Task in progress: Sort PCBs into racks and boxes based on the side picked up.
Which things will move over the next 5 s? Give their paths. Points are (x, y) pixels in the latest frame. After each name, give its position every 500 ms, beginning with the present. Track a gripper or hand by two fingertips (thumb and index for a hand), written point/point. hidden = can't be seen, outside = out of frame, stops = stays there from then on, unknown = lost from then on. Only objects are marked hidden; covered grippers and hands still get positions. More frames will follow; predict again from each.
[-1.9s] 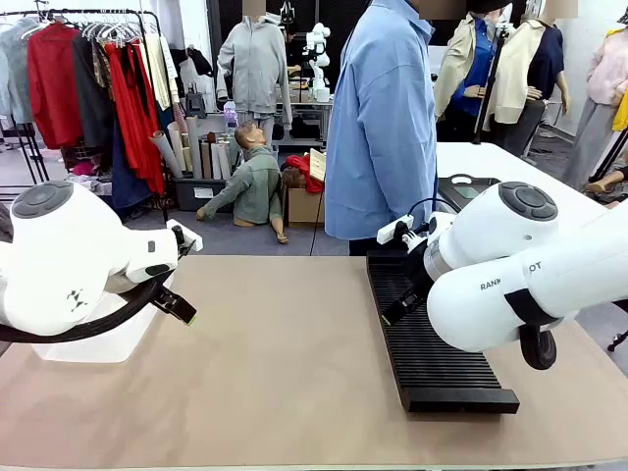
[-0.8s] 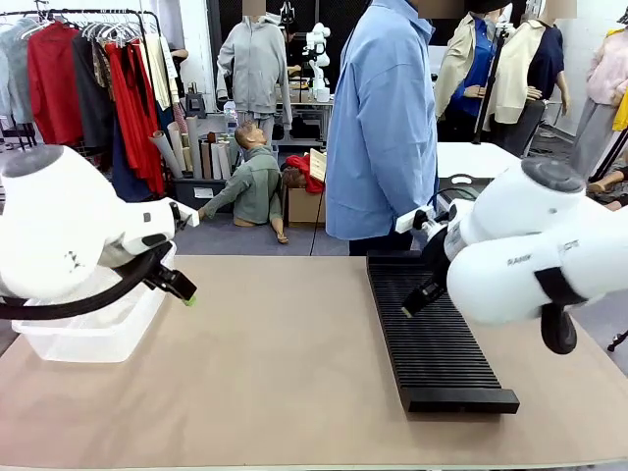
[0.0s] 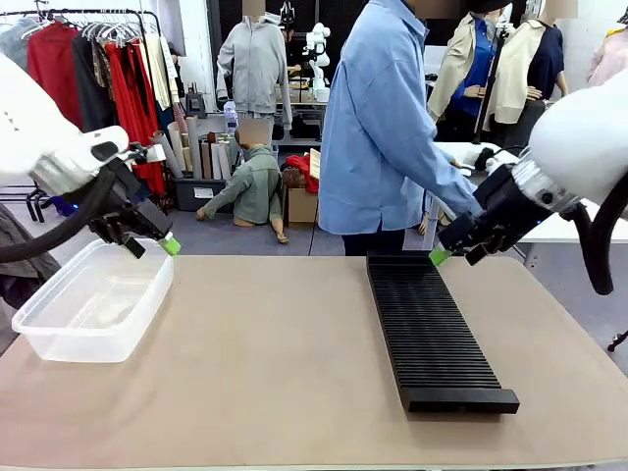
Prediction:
black tray with handles: (475, 193) (455, 181) (403, 189) (336, 204) (313, 218) (306, 227) (302, 228) (296, 230) (290, 232) stops
green circuit board: hidden (457, 187) (384, 195) (305, 208) (282, 222) (280, 223) (285, 214) (287, 225) (279, 233) (273, 233) (269, 233)
green circuit board: hidden (455, 176) (410, 186) (356, 204) (338, 218) (333, 226) (329, 227) (323, 228) (316, 228) stops
hand on the left: outside (450, 189)/(446, 197) (357, 187)/(349, 195) (284, 191)/(266, 198) (291, 209)/(263, 215) (289, 213)/(265, 217) (290, 201)/(274, 205) (291, 206)/(274, 212) (283, 214)/(267, 219) (278, 215)/(261, 220) (274, 215)/(258, 220)
hand on the right: (459, 167)/(468, 172) (453, 160)/(462, 163) (426, 174)/(435, 180) (390, 196)/(399, 206) (375, 209)/(381, 221) (371, 218)/(376, 230) (367, 218)/(372, 231) (360, 217)/(366, 230) (352, 216)/(359, 229) stops
robot's left gripper: (177, 253)/(145, 254) (149, 215)/(128, 234) (92, 195)/(81, 225) (71, 196)/(68, 227) (74, 204)/(72, 233) (75, 205)/(73, 234) (75, 205)/(73, 234) (75, 205)/(73, 234) (75, 205)/(73, 234) (92, 203)/(90, 233) (143, 213)/(141, 242)
robot's right gripper: (468, 262)/(434, 259) (478, 250)/(455, 230) (501, 248)/(495, 220) (511, 243)/(523, 208) (520, 233)/(533, 197) stops

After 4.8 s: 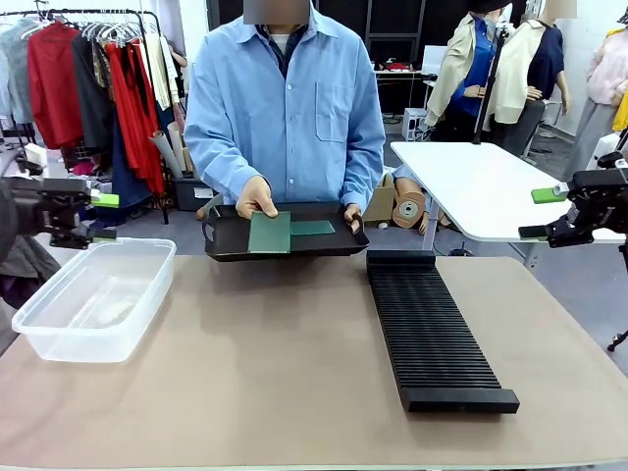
green circuit board: (270, 232) (269, 235) (262, 236) (258, 240) (254, 244) (250, 247) (250, 250) (251, 245) stops
hand on the left: (275, 214)/(258, 219) (274, 218)/(257, 223) (269, 219)/(251, 223) (265, 222)/(247, 226) (262, 226)/(243, 228) (258, 228)/(240, 230) (257, 231)/(239, 233) (258, 226)/(239, 229) (254, 222)/(237, 228) (249, 220)/(235, 227) (244, 217)/(233, 227)
robot's left gripper: (123, 205)/(122, 235) (168, 223)/(166, 251) (201, 240)/(199, 267) (221, 232)/(220, 259) (237, 231)/(238, 258) (244, 230)/(245, 256) (250, 238)/(250, 252) (252, 245)/(252, 247) stops

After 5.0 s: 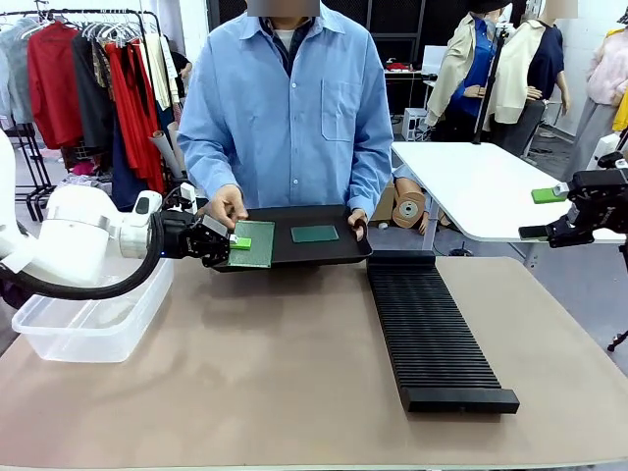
green circuit board: (251, 244) (251, 244) (251, 244) (236, 241) (209, 237) (150, 235) (111, 242) (109, 253) (113, 270) (121, 282) (120, 290)
hand on the left: (244, 217)/(233, 227) (223, 218)/(213, 224) (217, 219)/(207, 225) (217, 216)/(206, 223) (217, 214)/(205, 220) (220, 219)/(211, 223) stops
hand on the right: (351, 222)/(359, 235) (351, 222)/(359, 235) (351, 226)/(358, 239) (350, 225)/(356, 239) (351, 224)/(356, 237) (357, 224)/(362, 236) (359, 225)/(364, 236) (360, 224)/(365, 236) (359, 224)/(367, 236) (350, 222)/(369, 233) (330, 221)/(352, 231)
robot's left gripper: (251, 246)/(251, 247) (251, 246)/(251, 247) (251, 246)/(251, 247) (250, 246)/(250, 246) (206, 237)/(206, 238) (150, 235)/(149, 235) (110, 243)/(109, 243) (111, 252)/(110, 252) (113, 270)/(112, 270) (123, 285)/(122, 285) (123, 296)/(122, 296)

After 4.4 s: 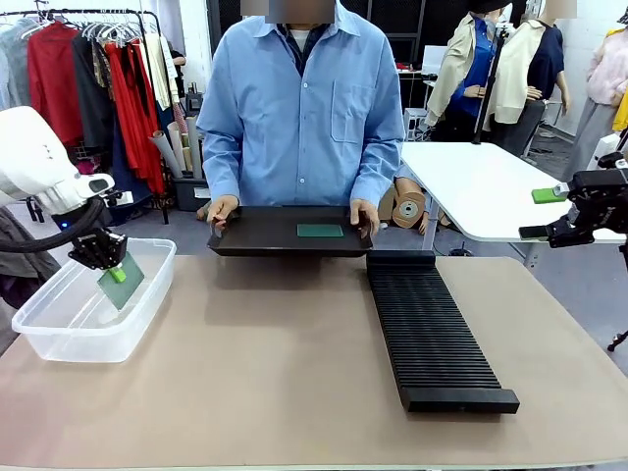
green circuit board: (121, 281) (120, 289) (119, 297) (116, 307) stops
green circuit board: (320, 231) (319, 230) (317, 230) (316, 224) (319, 223) (325, 222) (330, 223) (330, 225) (329, 225) (317, 214) (303, 206)
hand on the right: (354, 223)/(372, 234) (334, 222)/(355, 231) (314, 220)/(338, 229) (308, 219)/(333, 225) (314, 217)/(341, 227) (320, 215)/(345, 221) (329, 218)/(328, 211) (325, 214)/(319, 211) (326, 213)/(322, 211) (313, 203)/(314, 205) (298, 194)/(303, 200)
robot's left gripper: (122, 281)/(121, 282) (123, 294)/(122, 295) (129, 295)/(118, 298) (135, 279)/(107, 286) (131, 269)/(97, 275) (131, 270)/(97, 275) (136, 263)/(103, 271) (136, 218)/(116, 240) (142, 186)/(138, 219) (145, 178)/(147, 212) (146, 180)/(148, 215)

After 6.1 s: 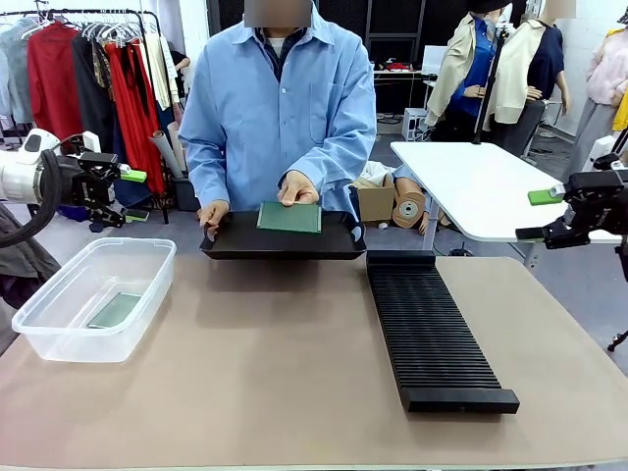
green circuit board: (289, 217) (292, 218) (298, 219) (302, 219) (304, 217) (307, 221) stops
hand on the right: (286, 203)/(294, 208) (289, 204)/(297, 209) (296, 205)/(303, 210) (299, 204)/(306, 209) (300, 203)/(307, 208) (303, 207)/(310, 211) stops
robot's right gripper: (514, 236)/(526, 200) (479, 233)/(491, 197) (424, 236)/(429, 202) (384, 230)/(386, 198) (355, 236)/(355, 207) (336, 225)/(334, 196) (324, 220)/(320, 192) (325, 220)/(322, 192) (325, 220)/(322, 192) (326, 227)/(321, 202) (320, 223)/(317, 213)

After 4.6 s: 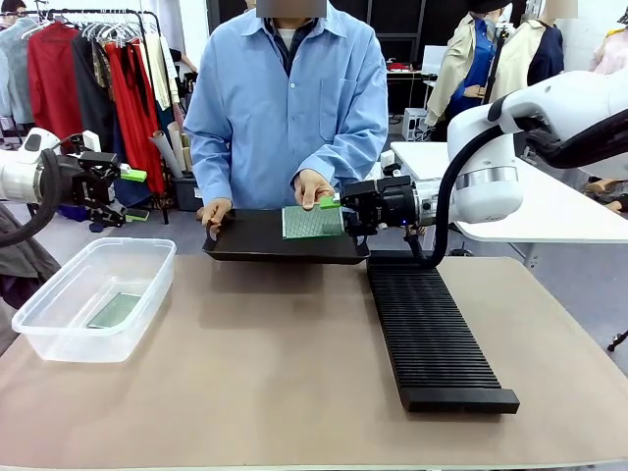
black tray with handles: (286, 235) (290, 240) (288, 240) (286, 240) (284, 238) (279, 239) (272, 240) (273, 237) (276, 234) stops
green circuit board: (313, 221) (309, 219) (307, 219) (305, 220) (305, 220) (305, 220) (305, 220) (308, 218) (328, 214) (360, 217) (385, 229)
hand on the left: (214, 222)/(204, 225) (217, 223)/(207, 226) (215, 224)/(205, 226) (212, 225)/(203, 227) (209, 226)/(200, 227) (206, 225)/(196, 227) (201, 228)/(193, 230) (202, 225)/(193, 227) (207, 221)/(198, 223) stops
hand on the right: (307, 208)/(314, 211) (305, 206)/(312, 210) (303, 207)/(310, 210) (301, 207)/(309, 210) (304, 206)/(313, 209) (323, 207)/(333, 213) (343, 226)/(348, 242) (343, 224)/(350, 239) (346, 221)/(353, 236) (351, 219)/(354, 235) (354, 217)/(353, 232)
robot's right gripper: (324, 226)/(320, 204) (318, 223)/(317, 214) (313, 222)/(313, 221) (314, 222)/(314, 221) (314, 222)/(314, 221) (314, 222)/(314, 221) (314, 222)/(314, 221) (314, 222)/(314, 222) (336, 214)/(336, 214) (377, 221)/(377, 221) (396, 235)/(396, 234)

